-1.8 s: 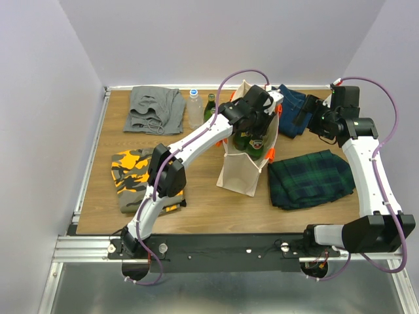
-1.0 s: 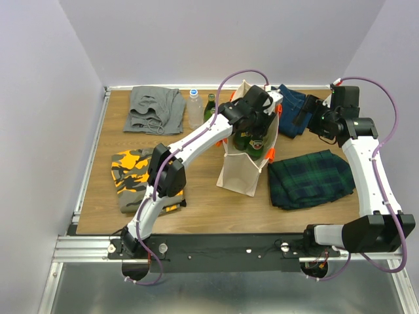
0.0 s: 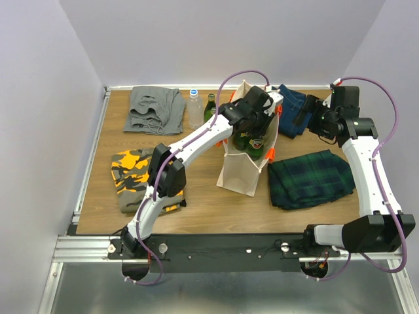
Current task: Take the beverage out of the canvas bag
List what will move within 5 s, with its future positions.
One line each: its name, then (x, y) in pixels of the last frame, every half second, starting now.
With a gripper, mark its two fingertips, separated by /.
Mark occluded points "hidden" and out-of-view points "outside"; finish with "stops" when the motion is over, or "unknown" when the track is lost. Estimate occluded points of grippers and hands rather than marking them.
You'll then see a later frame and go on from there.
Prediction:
green glass bottle: (256, 145) (254, 145) (252, 145) (253, 142) (254, 138) (255, 134) (252, 130) (249, 125) (245, 119) (238, 113) (222, 108)
robot's left gripper: (258, 130)/(263, 134) (256, 131)/(261, 135) (254, 132)/(260, 136) (257, 124)/(262, 128) (257, 121)/(262, 125) (258, 116)/(263, 121) (257, 109)/(263, 114) (255, 103)/(261, 108) (248, 95)/(255, 100) (241, 87)/(248, 92) (225, 80)/(232, 84)

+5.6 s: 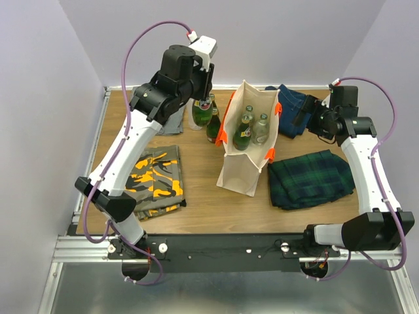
green glass bottle: (203, 109) (195, 113) (194, 119) (195, 126) stops
robot's left gripper: (202, 82)/(210, 85) (195, 89)/(202, 91) (191, 97)/(198, 99) (190, 107)/(197, 108) (191, 110)/(198, 111) (192, 108)/(199, 109) (193, 110)/(199, 111) (194, 108)/(201, 108) (195, 108)/(201, 108) (194, 107)/(201, 108) (191, 104)/(203, 104)

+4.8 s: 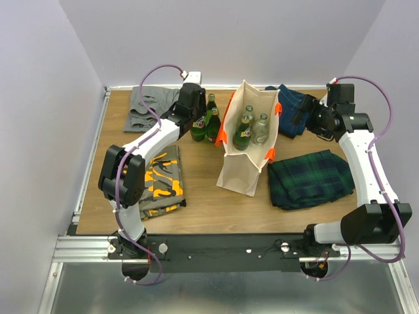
robot's left gripper: (193, 105)/(203, 105) (181, 97)/(203, 97) (189, 67)/(213, 71) (223, 77)/(243, 89) (237, 87)/(254, 101) (244, 92)/(260, 106) (243, 104)/(258, 115) (239, 108)/(253, 118) (239, 108)/(252, 116) (240, 109)/(253, 116) (241, 115)/(253, 122)

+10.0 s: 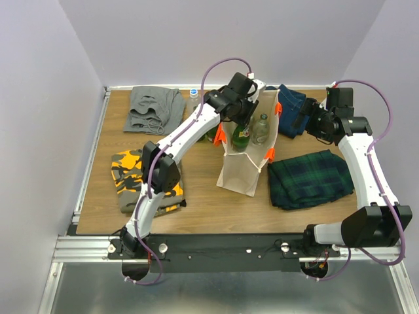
green glass bottle: (241, 136) (243, 130) (244, 123) (244, 117) (244, 113) (241, 109) (229, 106) (213, 105) (200, 111) (201, 120) (205, 126)
robot's left gripper: (242, 119)/(248, 122) (244, 109)/(250, 112) (245, 103)/(251, 107) (245, 92)/(251, 96) (245, 90)/(251, 94) (243, 83)/(250, 87) (232, 76)/(240, 80) (215, 78)/(223, 82) (196, 83)/(204, 86) (200, 97)/(207, 99) (203, 102)/(211, 105)

